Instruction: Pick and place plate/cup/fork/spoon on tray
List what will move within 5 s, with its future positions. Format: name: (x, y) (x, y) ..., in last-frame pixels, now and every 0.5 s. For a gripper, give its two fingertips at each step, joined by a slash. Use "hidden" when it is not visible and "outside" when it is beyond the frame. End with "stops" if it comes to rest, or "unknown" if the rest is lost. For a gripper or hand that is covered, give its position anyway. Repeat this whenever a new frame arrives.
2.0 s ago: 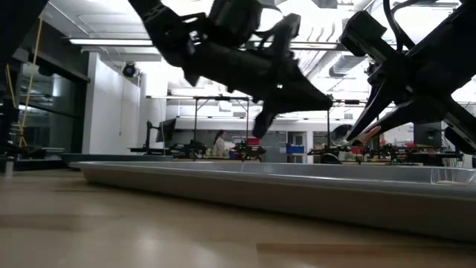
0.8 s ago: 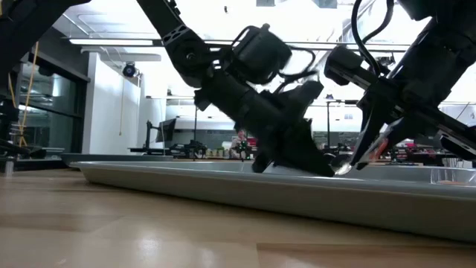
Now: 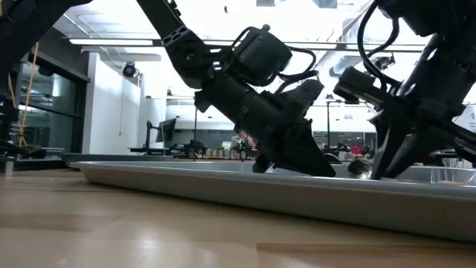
metal spoon: (367, 172) (373, 176) (374, 175) (375, 175) (382, 175) (388, 176) stops
dark blue plate: (117, 160) (117, 160) (117, 160) (117, 160) (117, 160) (117, 160) (117, 160) (117, 160) (117, 160) (117, 159) (133, 141)
robot's left gripper: (331, 178)/(331, 178) (334, 175)/(334, 175) (308, 168)/(308, 168) (252, 57)/(252, 57) (185, 14)/(185, 14) (188, 22)/(188, 22) (187, 23)/(187, 23) (155, 65)/(156, 64) (105, 139)/(111, 135) (106, 163)/(109, 165) (127, 141)/(127, 141)
robot's right gripper: (375, 184)/(375, 184) (366, 181)/(381, 189) (383, 149)/(399, 157) (347, 140)/(348, 141) (346, 165)/(346, 165) (365, 171)/(365, 171) (375, 156)/(375, 156) (354, 113)/(354, 113) stops

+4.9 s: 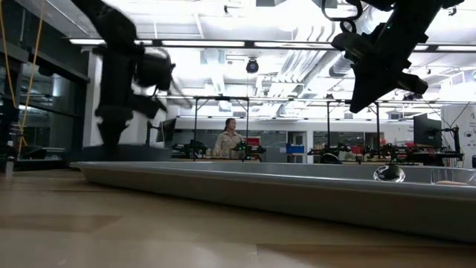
dark blue plate: (117, 156) (196, 81) (234, 112) (256, 139) (259, 158) (258, 165) stops
robot's left gripper: (112, 157)/(112, 157) (180, 68)/(179, 68) (187, 95)/(187, 95) (196, 137)/(195, 137) (190, 141)/(175, 142) (150, 84)/(134, 69) outside (195, 7)/outside (195, 6)/outside (195, 7)/outside (195, 2)/outside
robot's right gripper: (352, 112)/(352, 112) (353, 112)/(353, 112) (372, 104)/(372, 104) (373, 100)/(373, 100) (372, 100)/(372, 100) (373, 100)/(373, 100) (361, 94)/(361, 94) (324, 47)/(327, 54) outside outside outside

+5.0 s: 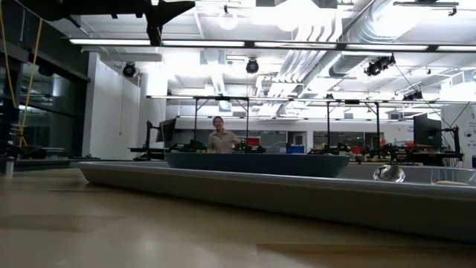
gold faceted cup: hidden hidden hidden hidden hidden (333, 16) (275, 88) (253, 118) (255, 120) (257, 121) (247, 124)
robot's left gripper: (195, 2)/outside (195, 2)/outside (195, 3)/outside (195, 2)/outside (195, 0)/outside outside outside stops
robot's right gripper: outside outside outside outside outside (340, 7)/(340, 7) (270, 85)/(270, 85) (266, 119)/(266, 119) (270, 121)/(270, 121) (269, 117)/(269, 117) (248, 109)/(248, 109)

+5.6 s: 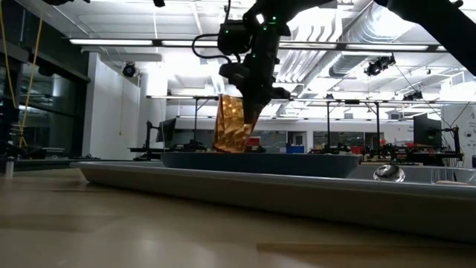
gold faceted cup: (235, 127) (235, 130) (236, 133) (236, 136) (236, 139) stops
robot's right gripper: (251, 123)/(251, 123) (254, 131)/(254, 131) (254, 132)/(254, 132) (252, 132)/(252, 132) (250, 132)/(253, 133) (246, 128)/(258, 131) (252, 96)/(262, 101) (283, 42)/(289, 49) (306, 3)/(310, 14) outside outside

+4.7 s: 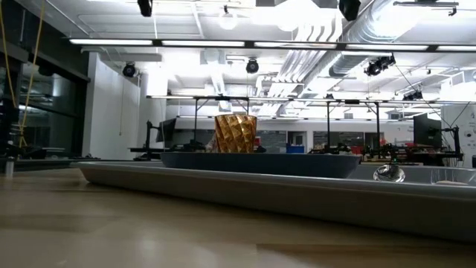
robot's left gripper: outside outside outside outside outside (158, 16)/(158, 16) (145, 43)/(145, 43) (134, 55)/(134, 55) (125, 67)/(125, 67) (124, 71)/(124, 71) (124, 71)/(124, 71)
robot's right gripper: outside outside outside outside outside/(313, 2) outside/(313, 2) outside/(313, 2) outside/(314, 2) outside/(314, 3) outside/(315, 0) outside

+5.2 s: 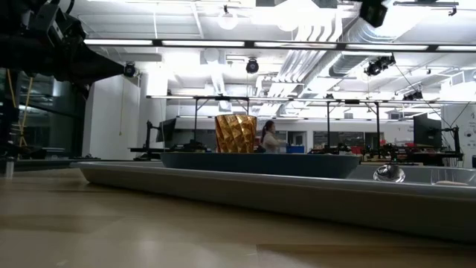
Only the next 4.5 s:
robot's right gripper: outside outside (383, 14)/(383, 14) (382, 55)/(382, 55) (382, 60)/(382, 60) stops

